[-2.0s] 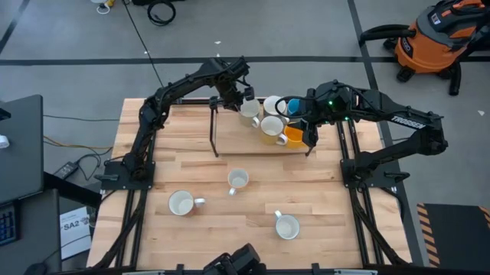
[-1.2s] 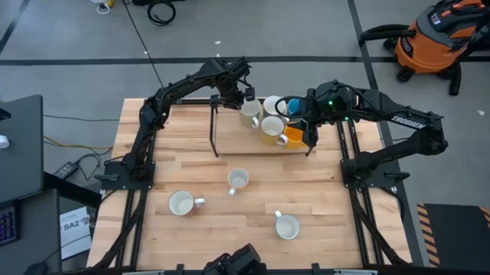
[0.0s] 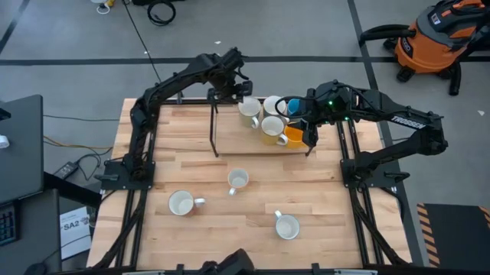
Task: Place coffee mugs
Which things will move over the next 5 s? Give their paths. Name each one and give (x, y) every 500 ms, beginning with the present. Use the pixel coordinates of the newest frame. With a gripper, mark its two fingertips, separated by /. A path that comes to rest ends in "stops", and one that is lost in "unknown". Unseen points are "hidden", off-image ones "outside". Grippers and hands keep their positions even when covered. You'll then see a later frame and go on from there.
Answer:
white mug with blue pattern: (287, 225) (287, 225) (287, 225) (287, 225) (287, 225) (287, 225) (287, 225) (287, 225) (288, 224) (286, 216) (289, 200)
robot's left gripper: (236, 103)/(243, 102) (240, 107)/(245, 111) (245, 143)/(245, 151) (240, 174)/(240, 182) (241, 177)/(240, 185) (242, 172)/(241, 180) (242, 172)/(242, 180) (242, 172)/(242, 180) (242, 170)/(241, 178) (231, 154)/(230, 163) (228, 150)/(227, 159)
robot's right gripper: (288, 125)/(289, 119) (288, 125)/(289, 119) (291, 139)/(292, 133) (293, 166)/(291, 159) (292, 194)/(291, 187) (294, 211)/(292, 204) (288, 216)/(286, 210) (288, 221)/(287, 215) (286, 218)/(286, 216) (280, 210)/(279, 209) (283, 192)/(282, 191)

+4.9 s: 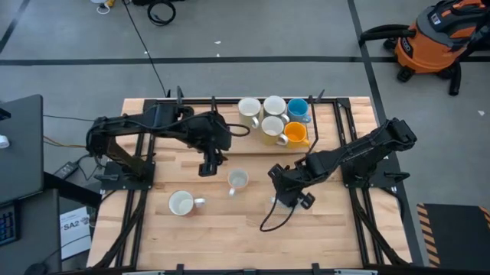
white mug with blue pattern: (289, 201) (291, 195) (292, 192) (291, 192) (290, 192) (290, 192) (290, 191) (290, 191) (290, 191) (291, 191) (287, 187)
robot's right gripper: (282, 195)/(281, 194) (283, 187)/(282, 187) (287, 192)/(285, 191) (287, 192)/(284, 190) (286, 192)/(280, 189) (283, 192)/(278, 188) (292, 189)/(293, 183) (300, 187)/(304, 183) (295, 189)/(299, 185) (296, 185)/(296, 185) (288, 175)/(288, 175)

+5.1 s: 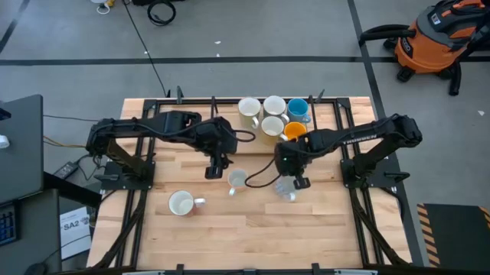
robot's left gripper: (234, 153)/(233, 162) (236, 153)/(235, 162) (237, 153)/(237, 162) (237, 153)/(237, 162) (238, 152)/(238, 161) (254, 144)/(254, 153) (285, 142)/(285, 151) (294, 158)/(294, 166) (301, 166)/(301, 174) (295, 166)/(295, 174) (287, 169)/(287, 176)
robot's right gripper: (286, 173)/(286, 173) (293, 172)/(292, 172) (290, 173)/(290, 173) (288, 175)/(287, 172) (286, 176)/(283, 170) (295, 166)/(293, 160) (314, 149)/(314, 143) (316, 148)/(315, 142) (312, 150)/(312, 143) stops

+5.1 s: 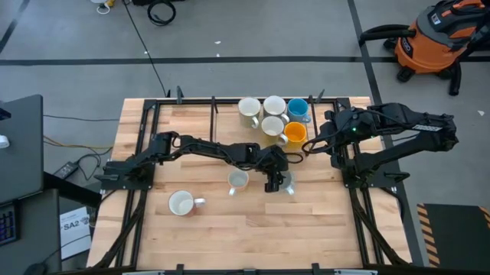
white mug with blue pattern: (284, 181) (272, 163) (260, 144) (248, 126) (227, 106) (226, 104) (228, 110) (228, 111) (229, 113) stops
robot's left gripper: (285, 169)/(285, 177) (285, 172)/(285, 174) (277, 158)/(277, 160) (245, 116)/(245, 118) (220, 95)/(221, 97) (220, 96)/(221, 97) (223, 102)/(224, 103) (224, 104)/(225, 105) stops

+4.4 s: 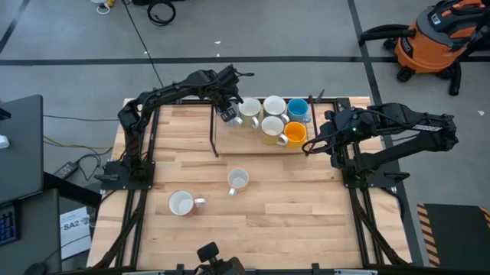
robot's left gripper: (226, 105)/(227, 107) (226, 105)/(227, 107) (226, 105)/(227, 107) (226, 109)/(227, 112) (228, 110)/(229, 112) (228, 111)/(230, 113) (228, 110)/(229, 112) (224, 104)/(227, 110) (226, 101)/(230, 106) (237, 118)/(239, 125) (222, 154)/(224, 162)

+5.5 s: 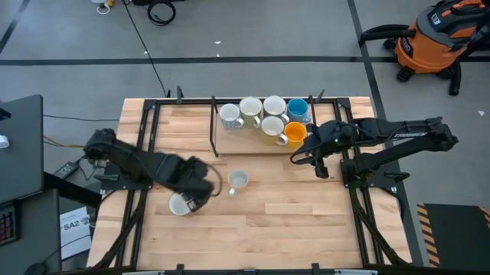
red mug with white interior: (184, 203) (184, 203) (184, 203) (185, 204) (193, 200) (210, 189) (225, 177) (235, 155) (243, 138) stops
robot's left gripper: (190, 182)/(194, 189) (167, 200)/(174, 203) (164, 207)/(172, 208) (169, 207)/(177, 209) (175, 202)/(179, 203) (187, 194)/(188, 195) (221, 161)/(222, 162) (236, 129)/(237, 130) (237, 128)/(238, 129) (240, 124)/(241, 126) (240, 125)/(241, 126)

